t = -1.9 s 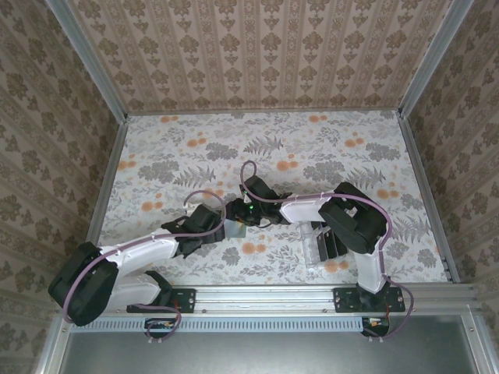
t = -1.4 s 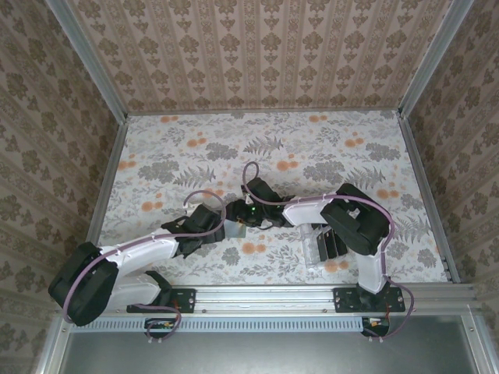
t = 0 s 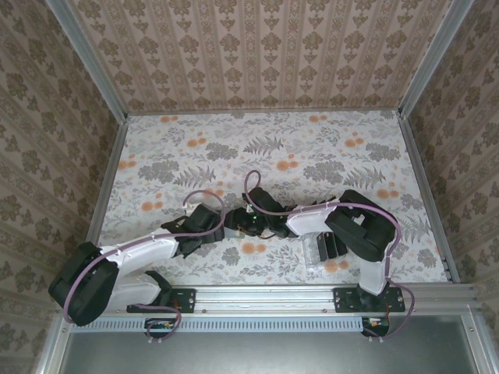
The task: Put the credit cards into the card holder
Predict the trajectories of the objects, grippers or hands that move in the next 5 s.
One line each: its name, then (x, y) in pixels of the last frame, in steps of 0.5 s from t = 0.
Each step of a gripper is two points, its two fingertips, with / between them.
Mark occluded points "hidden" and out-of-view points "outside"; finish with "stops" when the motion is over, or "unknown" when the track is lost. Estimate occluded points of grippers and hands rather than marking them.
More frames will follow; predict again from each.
green card holder with clear sleeves: (222, 227) (221, 226) (220, 226) (220, 224) (233, 217) (241, 213) stops
black credit card: hidden hidden hidden (212, 221) (225, 215) (231, 210) stops
robot's left gripper: (189, 232)/(216, 228) (188, 232)/(214, 227) (185, 232)/(212, 227) (184, 231)/(211, 226) (184, 228)/(211, 222) (185, 229)/(212, 223) (187, 229)/(213, 223) (189, 224)/(215, 219) (190, 212)/(217, 207) stops
robot's right gripper: (224, 224)/(234, 228) (222, 223)/(232, 227) (220, 222)/(227, 225) (223, 221)/(223, 222) (244, 219)/(244, 219) (245, 211)/(246, 211) (224, 212)/(231, 214) (222, 207)/(231, 209) (277, 199)/(289, 199) (310, 214)/(320, 212) (313, 215)/(322, 213)

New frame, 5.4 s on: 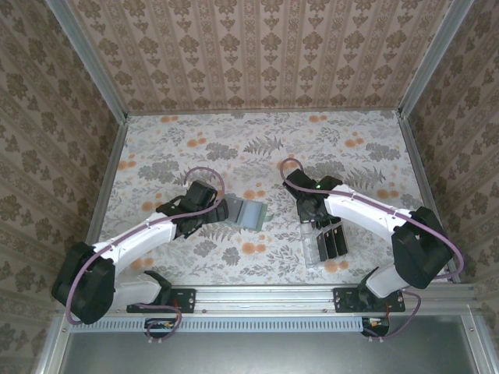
black credit card: (313, 217) (305, 206) (271, 203) (243, 207) (243, 211) (247, 214) (256, 215) (258, 215) (259, 216) (259, 214) (259, 211)
robot's left gripper: (194, 212)/(221, 208) (194, 211)/(221, 207) (191, 211)/(218, 206) (189, 211)/(216, 206) (189, 211)/(215, 206) (189, 211)/(215, 205) (191, 214)/(219, 210) (207, 209)/(233, 208) (212, 211)/(238, 212) (211, 213)/(236, 214) (208, 214)/(234, 215)
robot's right gripper: (314, 213)/(316, 213) (312, 208)/(313, 208) (274, 200)/(274, 200) (248, 204)/(248, 204) (246, 209)/(247, 209) (255, 215)/(255, 215) (264, 215)/(264, 215) stops

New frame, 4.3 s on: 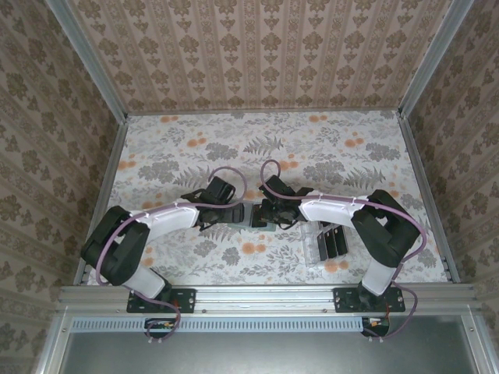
black credit card: (259, 216) (259, 212) (259, 209) (259, 206) (258, 205) (258, 205) (257, 206) (258, 208) (257, 209) (256, 211) (254, 213)
robot's right gripper: (267, 216)/(267, 216) (266, 215)/(267, 215) (265, 212)/(265, 213) (264, 205)/(264, 206) (262, 204)/(263, 204) (263, 205)/(263, 205) (261, 206)/(262, 207) (263, 209)/(263, 209) (263, 210)/(263, 210) (260, 211)/(261, 211) (260, 214)/(261, 214)

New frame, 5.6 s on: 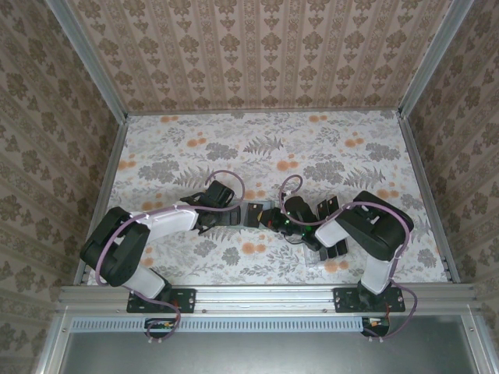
black credit card: (253, 215) (249, 214) (243, 213) (241, 213) (240, 213) (238, 213) stops
robot's left gripper: (207, 215)/(233, 215) (207, 215)/(233, 215) (204, 216)/(230, 216) (194, 214)/(221, 213) (190, 216)/(217, 214) (190, 217)/(216, 215) (191, 217)/(218, 215) (191, 216)/(218, 215) (183, 209)/(210, 205) (184, 211)/(210, 207) (186, 212)/(212, 208)
robot's right gripper: (259, 217)/(259, 217) (255, 216)/(255, 216) (248, 214)/(249, 215) (244, 211)/(254, 215) (251, 208)/(252, 208) (251, 213)/(251, 213) (244, 213)/(245, 213) (241, 212)/(246, 213) (245, 213)/(252, 214) (245, 209)/(253, 209) (245, 204)/(247, 204)

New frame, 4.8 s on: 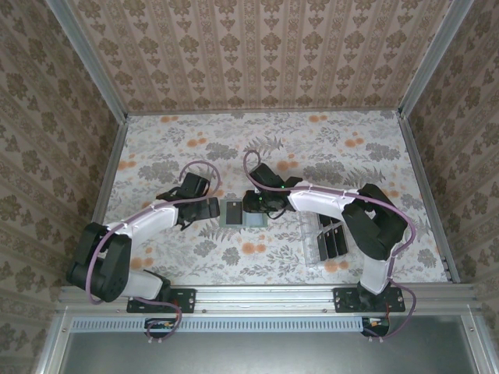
robot's left gripper: (185, 212)/(212, 208) (188, 213)/(215, 209) (194, 214)/(220, 212) (195, 214)/(221, 212) (201, 212)/(227, 212) (210, 213)/(236, 215) (216, 215)/(242, 218) stops

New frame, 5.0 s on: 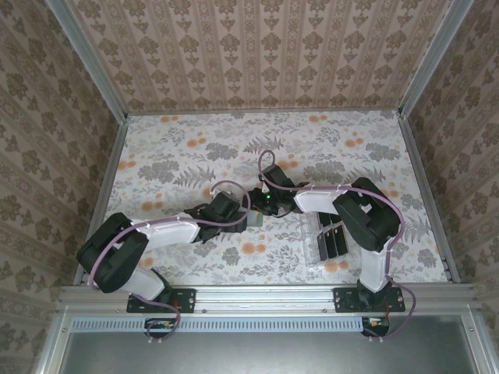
robot's left gripper: (214, 216)/(240, 218) (212, 212)/(238, 214) (212, 214)/(239, 215) (211, 216)/(237, 218) (210, 216)/(237, 217) (211, 216)/(237, 217) (210, 216)/(237, 217) (208, 215)/(234, 216) (186, 215)/(213, 211) (186, 218)/(212, 213) (195, 221)/(221, 218)
robot's right gripper: (244, 205)/(252, 208) (240, 203)/(248, 207) (237, 203)/(245, 207) (234, 203)/(242, 207) (238, 197)/(247, 201) (243, 202)/(252, 206) (243, 205)/(252, 209) (239, 203)/(247, 207) (237, 203)/(246, 207) (238, 204)/(247, 207) (243, 207)/(252, 210)

